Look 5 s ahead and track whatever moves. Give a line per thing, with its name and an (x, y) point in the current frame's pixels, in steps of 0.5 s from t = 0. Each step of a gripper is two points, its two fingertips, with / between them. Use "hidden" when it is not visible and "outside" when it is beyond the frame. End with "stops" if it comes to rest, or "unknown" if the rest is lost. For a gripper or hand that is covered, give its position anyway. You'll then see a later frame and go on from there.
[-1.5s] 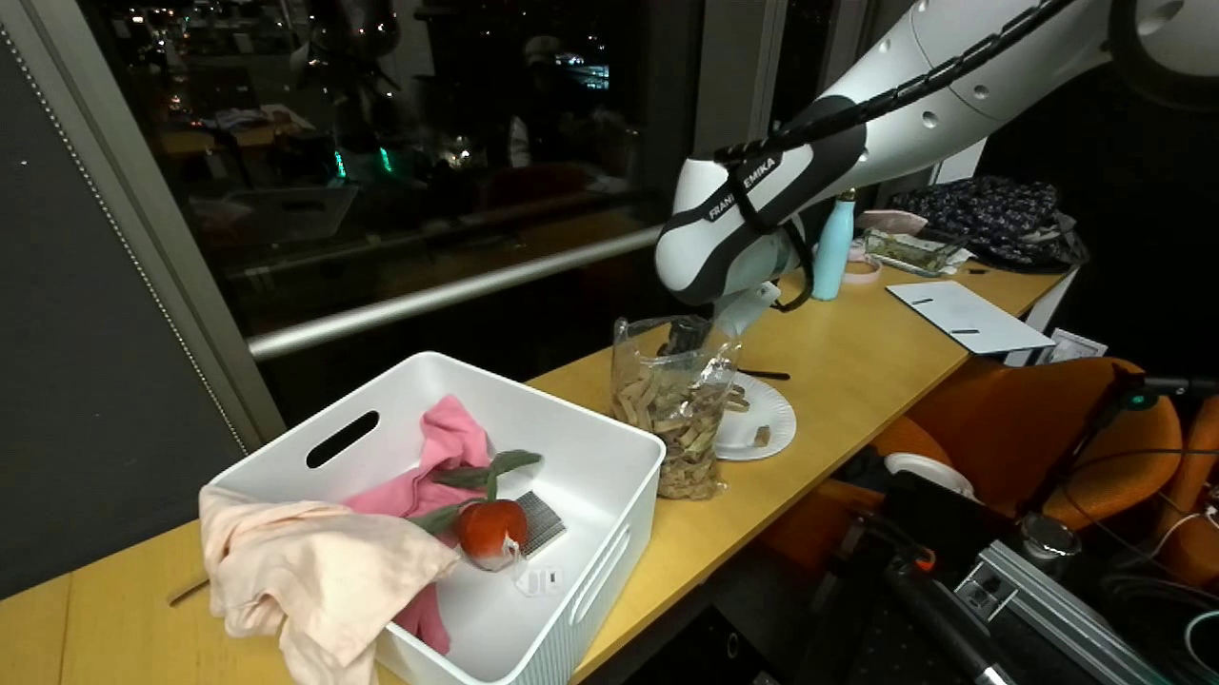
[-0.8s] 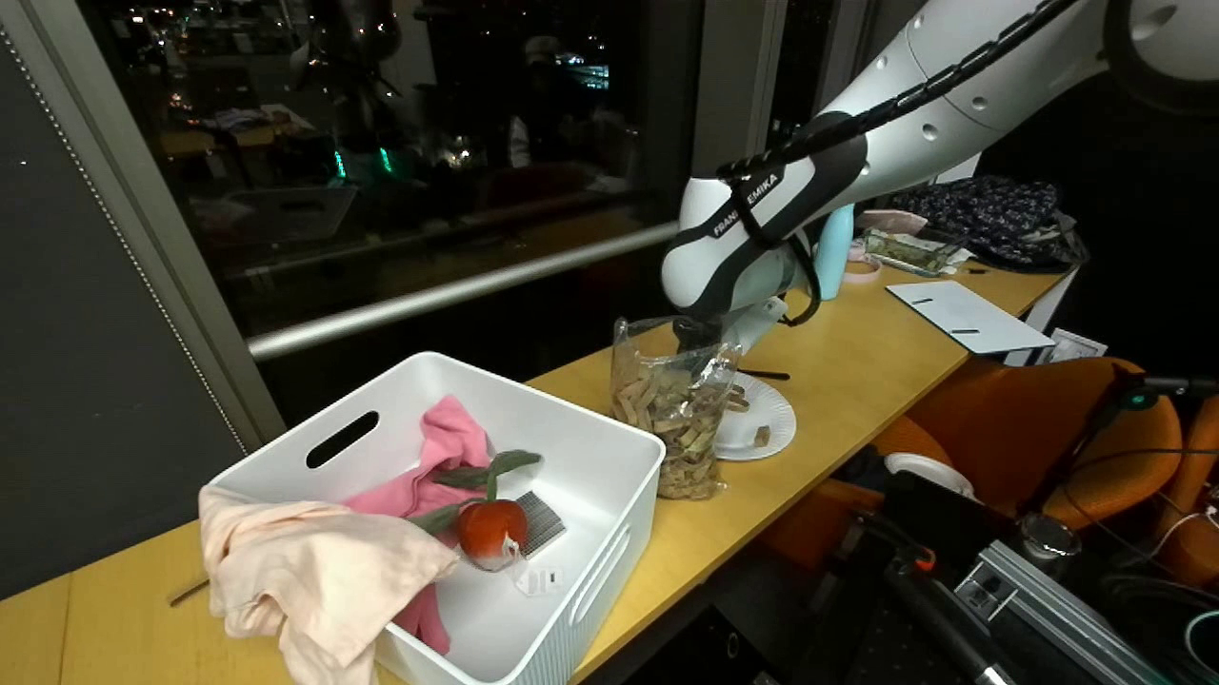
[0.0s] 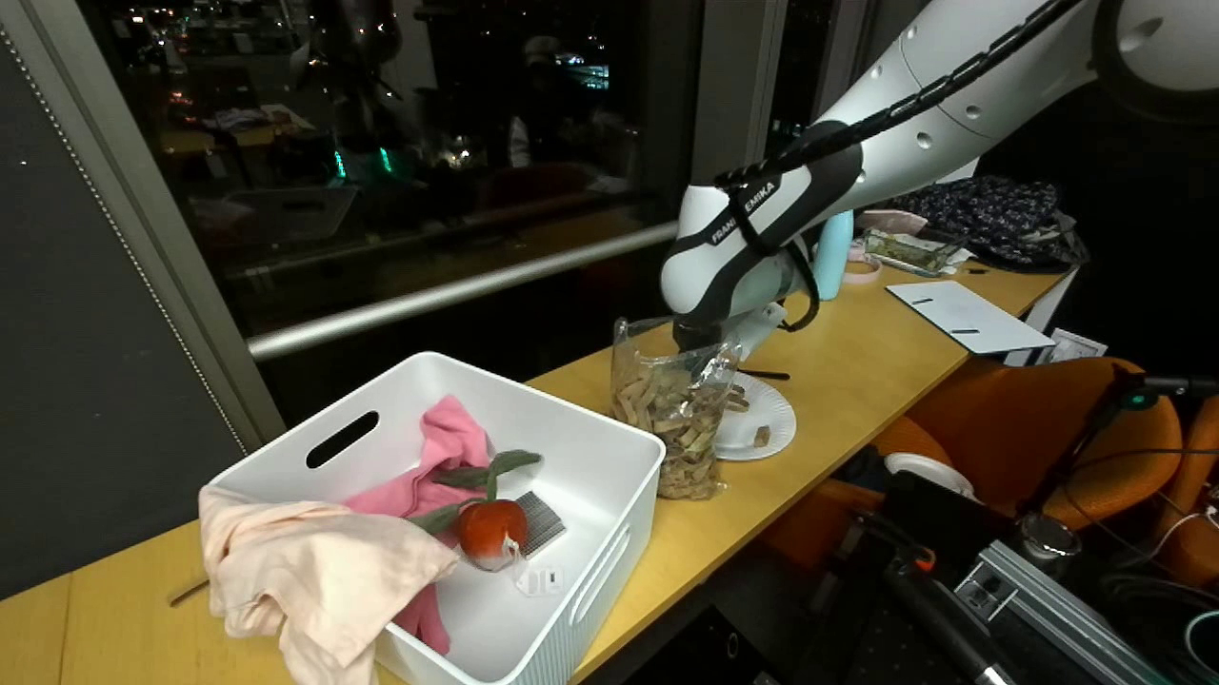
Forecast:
tan rubber band bundle: (689, 405) (689, 405) (689, 405) (695, 396) (711, 367) (728, 339) (747, 275) (713, 224) (650, 245) (645, 297) (655, 332)
gripper: (693, 400)/(686, 408) (692, 409)/(684, 416) (688, 413)/(685, 417) (687, 414)/(686, 415) (699, 393)/(698, 394) (722, 356)/(721, 357) (766, 279)/(765, 279) (727, 202)/(726, 203) (641, 254)/(640, 256) (650, 299)/(649, 300) (669, 336)/(668, 338)

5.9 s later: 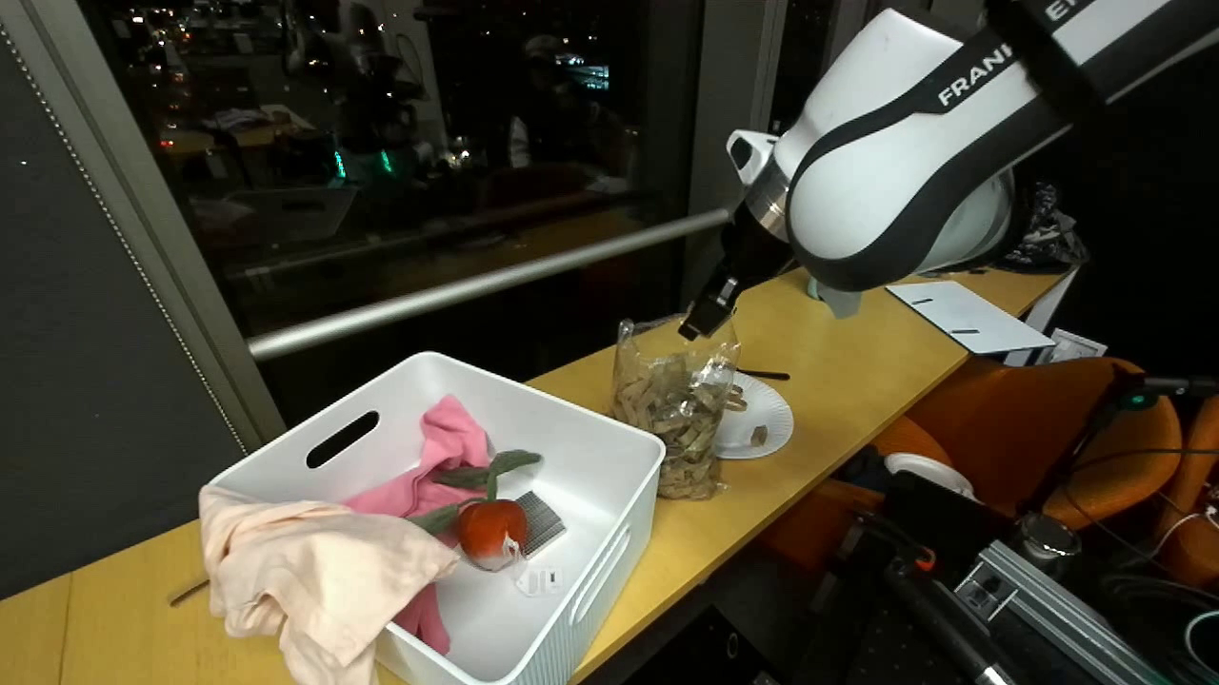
gripper: (700, 306)/(686, 334) (722, 269)/(691, 305) (786, 275)/(759, 300) (778, 306)/(761, 326) (741, 345)/(723, 368) (748, 363)/(728, 389) (731, 363)/(713, 389) (729, 374)/(711, 400) (733, 377)/(714, 403) (730, 386)/(718, 404) (726, 397)/(724, 400)

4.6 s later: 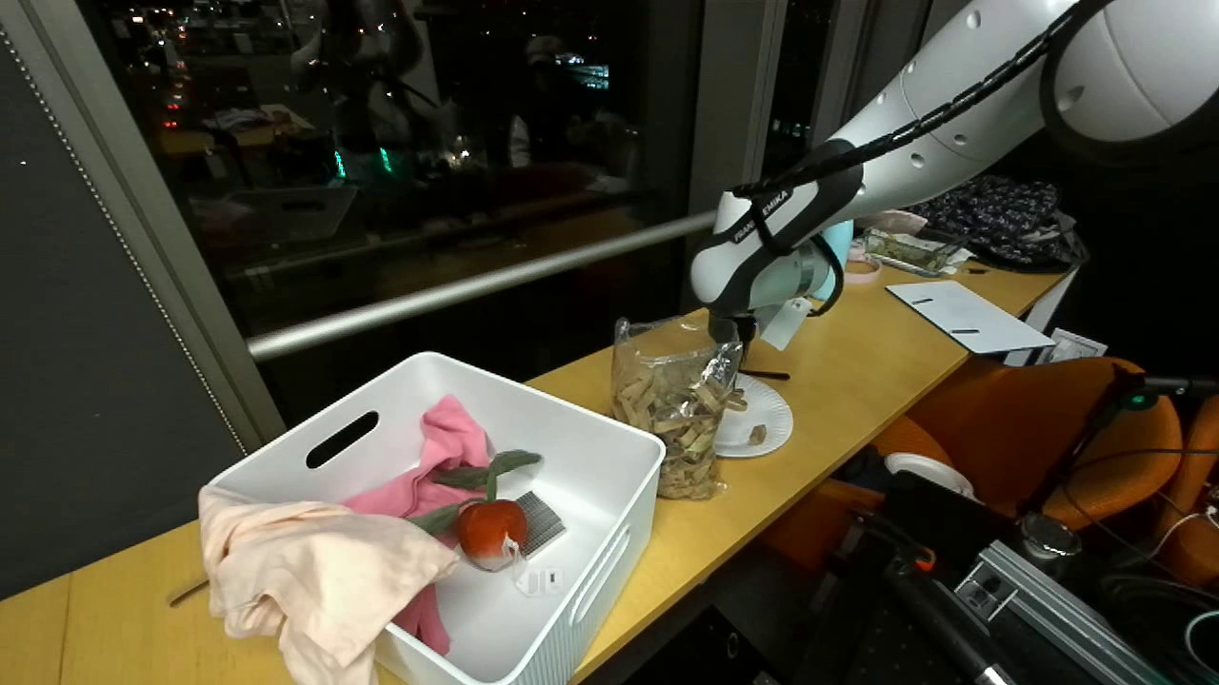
looped tan rubber band: (733, 398) (736, 398) (743, 395) (752, 409) (758, 425) stops
gripper: (729, 388)/(719, 403) (726, 397)/(725, 398) (732, 386)/(731, 387) (740, 408)/(739, 409) (748, 423)/(747, 424) (755, 414)/(741, 431) (754, 420)/(742, 435) (765, 416)/(751, 432) stops

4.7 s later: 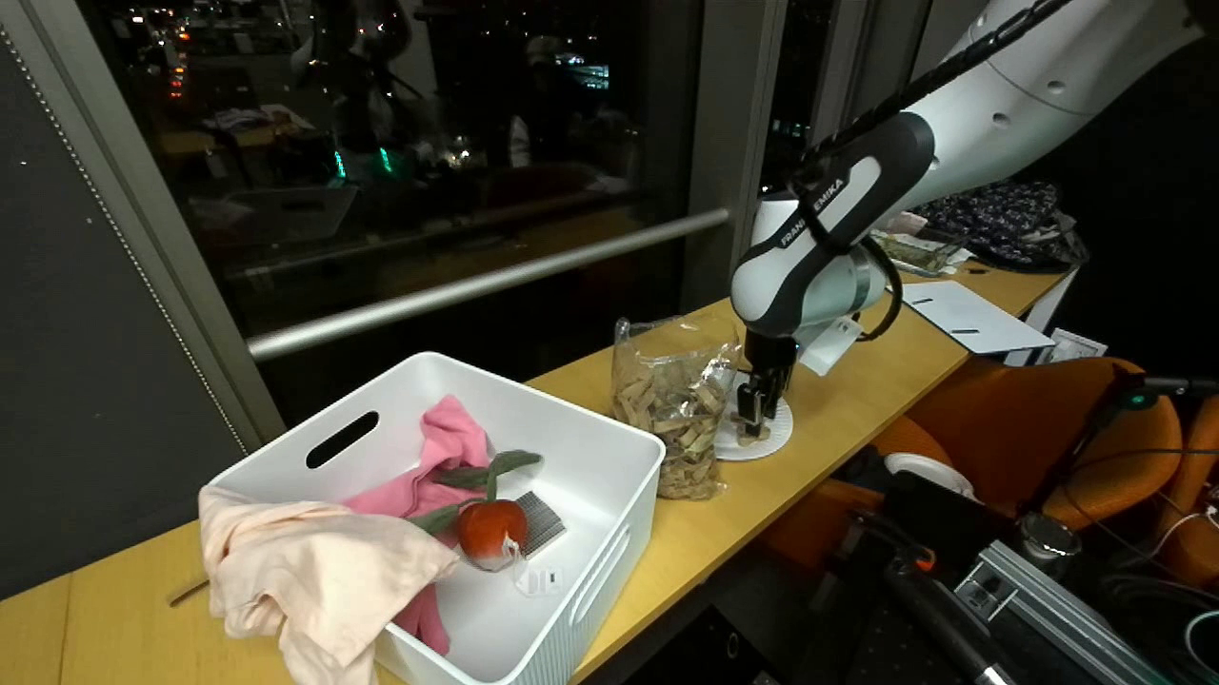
looped tan rubber band: (756, 432) (753, 429) (751, 427) (750, 425) (748, 423) (747, 421) (753, 388) (774, 309) (767, 255) (707, 264) (676, 306)
tan rubber band: (747, 436) (746, 434) (745, 432) (744, 431) (743, 429) (741, 427) (749, 391) (769, 307) (763, 249) (704, 255) (671, 295)
gripper: (769, 417)/(754, 434) (759, 418)/(751, 427) (754, 421)/(753, 422) (756, 418)/(749, 426) (754, 419)/(745, 430) (748, 425)/(748, 426) (755, 391)/(754, 392) (777, 311)/(776, 312) (782, 236)/(780, 236) (710, 241)/(709, 242) (675, 306)/(674, 308)

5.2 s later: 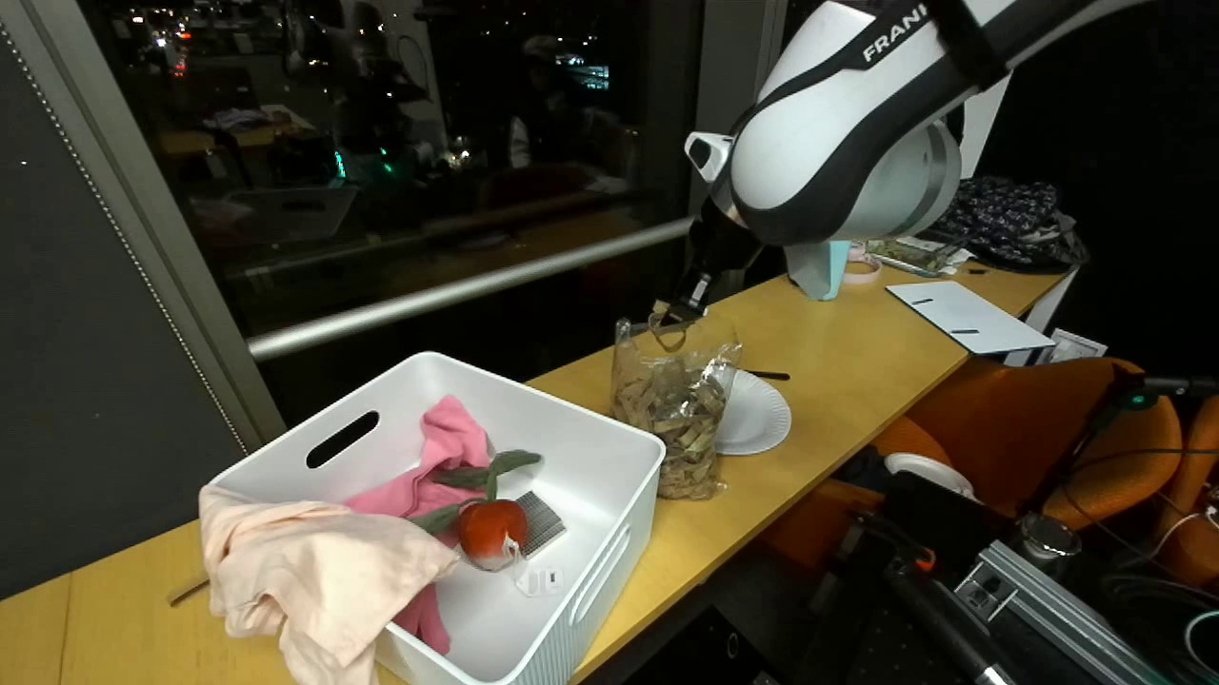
looped tan rubber band: (668, 329) (668, 350) (668, 370) stops
tan rubber band: (663, 318) (664, 342) (664, 365) stops
gripper: (669, 323)/(668, 324) (651, 342)/(651, 344) (652, 343)/(650, 355) (661, 281)/(649, 316) (672, 235)/(659, 262) (675, 294)/(663, 316) (635, 347)/(620, 371) (647, 377)/(630, 403) (641, 384)/(625, 412) (623, 392)/(609, 423) (621, 404)/(613, 422)

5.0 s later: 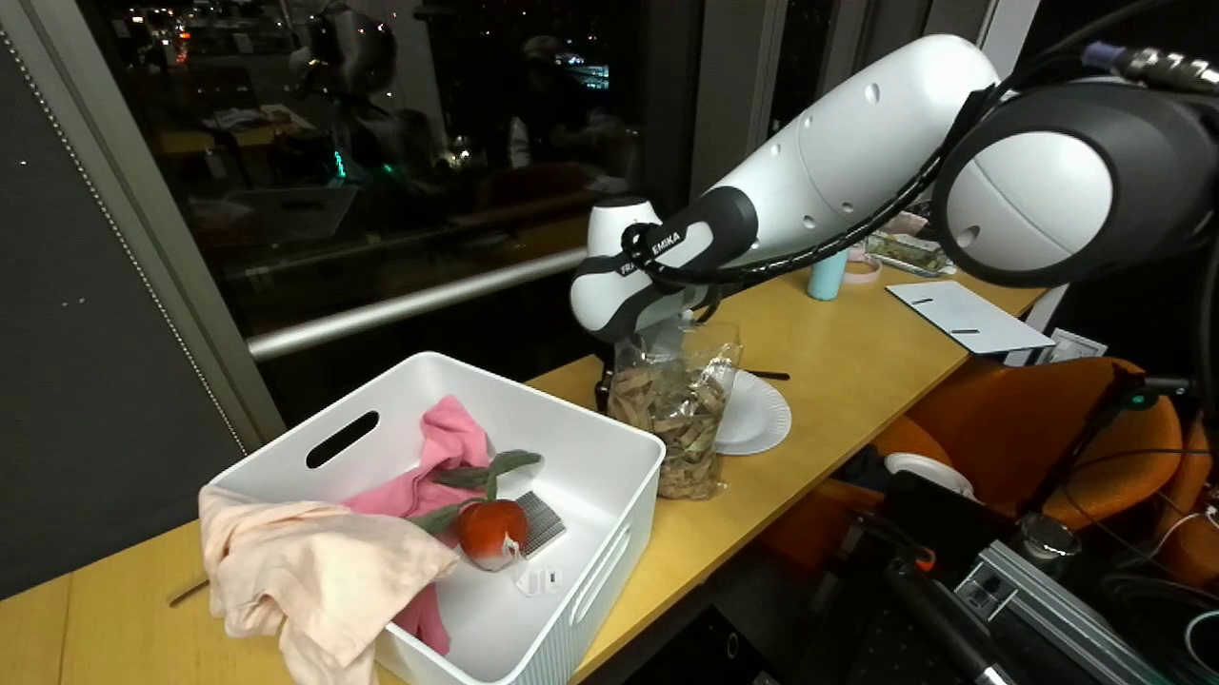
tan rubber band: hidden (604, 400) (604, 367) (640, 322) (681, 290) (696, 278) (693, 289) (742, 292) (702, 305) (673, 330) (665, 362)
gripper: (621, 404)/(613, 422) (612, 409)/(612, 409) (616, 376)/(616, 376) (656, 323)/(655, 323) (698, 279)/(698, 279) (683, 277)/(683, 278) (710, 281)/(710, 281) (753, 287)/(753, 287) (712, 297)/(712, 297) (676, 315)/(676, 317) (675, 315)/(673, 334)

